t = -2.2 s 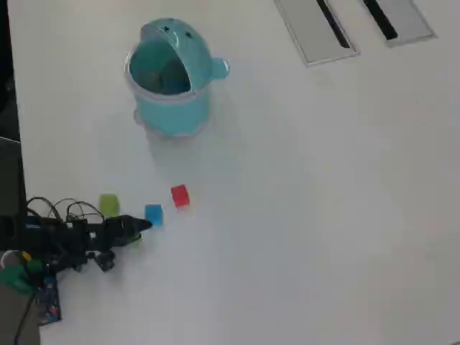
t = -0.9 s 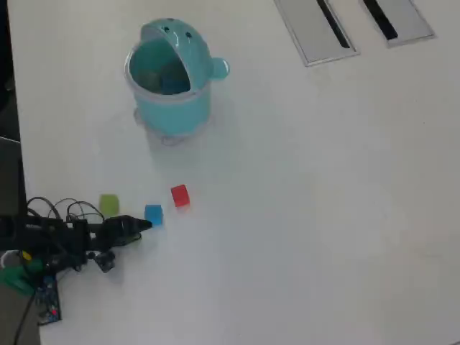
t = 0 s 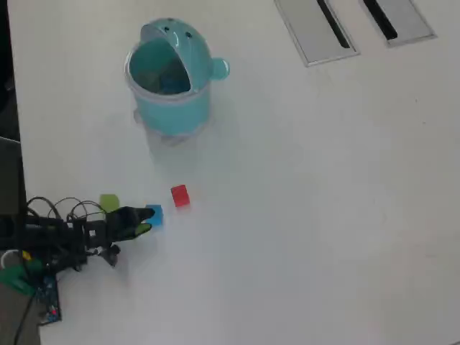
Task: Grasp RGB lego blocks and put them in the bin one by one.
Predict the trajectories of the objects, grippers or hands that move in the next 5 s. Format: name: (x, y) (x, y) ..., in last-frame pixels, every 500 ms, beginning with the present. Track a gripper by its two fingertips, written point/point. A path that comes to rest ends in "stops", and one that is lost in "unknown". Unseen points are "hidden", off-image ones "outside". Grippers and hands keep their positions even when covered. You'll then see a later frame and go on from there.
red block: (180, 196) (180, 196) (180, 196) (180, 196) (180, 196) (180, 196) (181, 195) (183, 194) (170, 174) (148, 141) (128, 111)
gripper: (155, 212)/(151, 222) (148, 193)/(152, 209) (140, 178)/(149, 196) (148, 175)/(156, 190) (163, 170)/(172, 184) (173, 176)/(181, 190) (175, 185)/(183, 197) (182, 189)/(187, 197) (180, 171)/(185, 180) (157, 141)/(165, 151) (123, 97)/(134, 105)

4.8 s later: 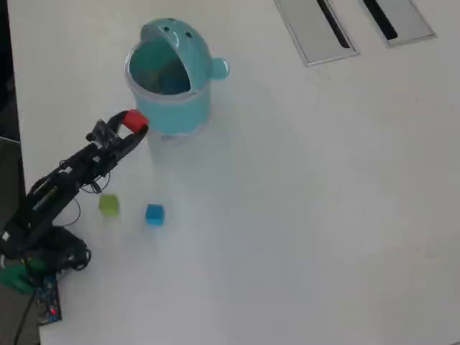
red block: (135, 121) (118, 94) (121, 76) (138, 65) hidden hidden hidden hidden hidden hidden hidden
gripper: (132, 109)/(142, 117) (115, 83)/(127, 90) (117, 66)/(129, 71) (137, 53)/(148, 58) (147, 52)/(160, 56) (136, 70)/(152, 74) (133, 103)/(148, 108) (132, 141)/(146, 149) (120, 175)/(134, 183) (110, 192)/(124, 200) (101, 192)/(116, 199)

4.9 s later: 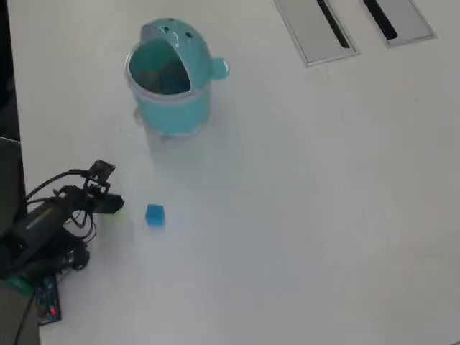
green block: hidden (109, 204) (114, 205) (117, 202) (119, 170) (98, 114) (109, 79) (125, 61) hidden hidden hidden
gripper: (101, 193)/(116, 199) (101, 201)/(116, 207) (105, 204)/(117, 209) (111, 203)/(120, 207) (113, 165)/(123, 171) (93, 106)/(105, 113) (105, 70)/(118, 76) (117, 54)/(129, 60) (135, 52)/(145, 56) (131, 61)/(144, 64) (130, 75)/(144, 80)

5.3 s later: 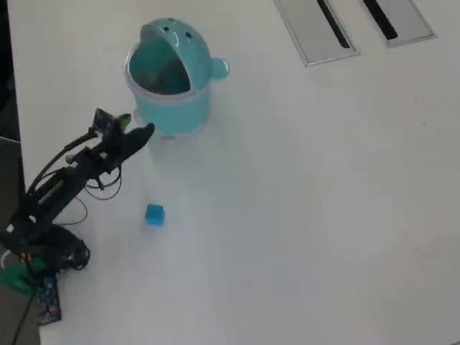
blue block: (155, 215) (155, 215) (155, 215) (155, 215) (154, 215) (152, 214) (144, 211) (141, 192) (137, 173) (132, 136) (127, 96)
gripper: (135, 116)/(150, 124) (147, 163)/(158, 175) (138, 188)/(148, 200) (136, 199)/(145, 212) (149, 195)/(158, 208) (148, 203)/(156, 217) (145, 203)/(153, 216) (143, 204)/(149, 212) (138, 167)/(145, 176) (100, 106)/(113, 113) (111, 80)/(123, 86)

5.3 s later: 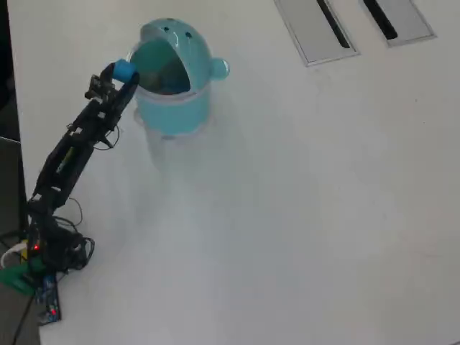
gripper: (121, 59)/(133, 65) (144, 55)/(155, 60) (142, 58)/(158, 62) (137, 69)/(153, 74) (124, 82)/(141, 89) (111, 94)/(130, 107) (126, 133)/(142, 148) (135, 154)/(148, 169) (142, 185)/(149, 198) (144, 200)/(151, 210) (157, 217)/(154, 227)

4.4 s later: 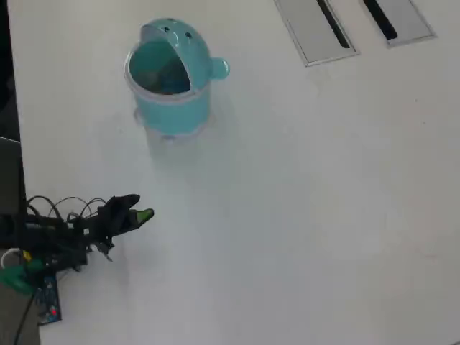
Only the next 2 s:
gripper: (142, 197)/(150, 208) (156, 214)/(155, 225) (154, 222)/(147, 233) (152, 225)/(142, 235) (151, 225)/(141, 235)

